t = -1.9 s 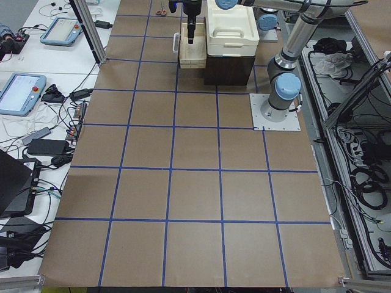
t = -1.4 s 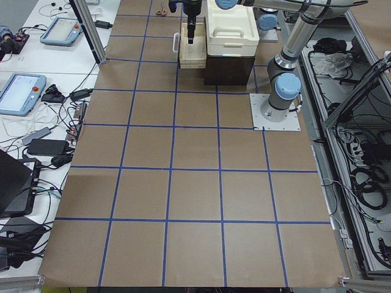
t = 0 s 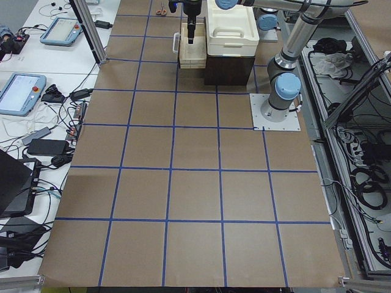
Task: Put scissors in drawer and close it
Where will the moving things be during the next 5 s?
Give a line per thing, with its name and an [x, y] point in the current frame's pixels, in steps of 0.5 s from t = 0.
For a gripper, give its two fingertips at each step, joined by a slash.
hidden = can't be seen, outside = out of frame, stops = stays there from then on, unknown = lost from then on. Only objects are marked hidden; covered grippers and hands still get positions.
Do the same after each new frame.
robot's right gripper: outside outside outside outside outside outside outside [169, 2]/[158, 2] [168, 5]/[157, 5] [168, 7]/[157, 8] [168, 8]/[158, 9]

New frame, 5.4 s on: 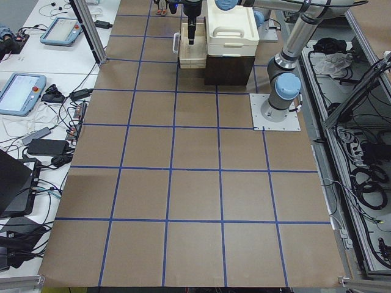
orange-handled scissors: [162, 10] [162, 10] [163, 6] [163, 3] [165, 2] [172, 13] [178, 23] [184, 32] [190, 40] [191, 45] [190, 48]
robot's right gripper: [167, 9]/[159, 9] [165, 9]/[161, 9] [164, 3]/[160, 4] outside outside [175, 11]/[170, 11] [184, 25]/[180, 25] [190, 34]/[186, 35] [194, 39]/[189, 40] [195, 41]/[190, 42] [197, 36]/[183, 37]

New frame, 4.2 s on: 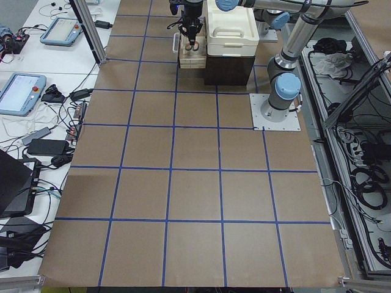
orange-handled scissors: [192, 43] [191, 46] [190, 49] [190, 49] [190, 49] [190, 49] [190, 49] [192, 49] [194, 49] [196, 49] [200, 49]
wooden drawer with white handle: [192, 45] [192, 45] [192, 45] [192, 45] [192, 45] [192, 45] [192, 45] [194, 45] [196, 45] [199, 45] [204, 45]
robot's left gripper: [192, 45]/[193, 33] [192, 45]/[193, 33] [191, 46]/[191, 33] [180, 47]/[180, 35] [170, 46]/[169, 36] [158, 45]/[158, 35] [159, 49]/[159, 39] [164, 53]/[165, 43] [172, 54]/[174, 44] [178, 53]/[179, 43] [184, 53]/[184, 43]
robot's right gripper: [195, 40]/[190, 41] [195, 40]/[188, 41] [196, 32]/[181, 32] [187, 16]/[175, 10] outside outside outside outside stops

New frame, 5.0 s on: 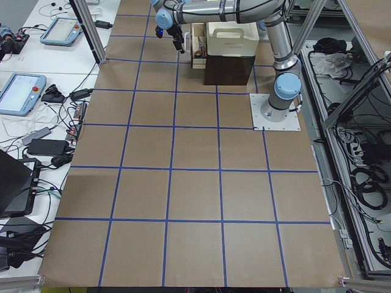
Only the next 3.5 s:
wooden drawer with white handle: [204, 45] [209, 45] [213, 45] [218, 45] stops
robot's left gripper: [184, 53]/[184, 43] [188, 54]/[188, 44] [194, 54]/[194, 45] [199, 54]/[199, 44] [183, 52]/[184, 42] [169, 35]/[171, 24] [175, 37]/[176, 26] [180, 41]/[180, 29]

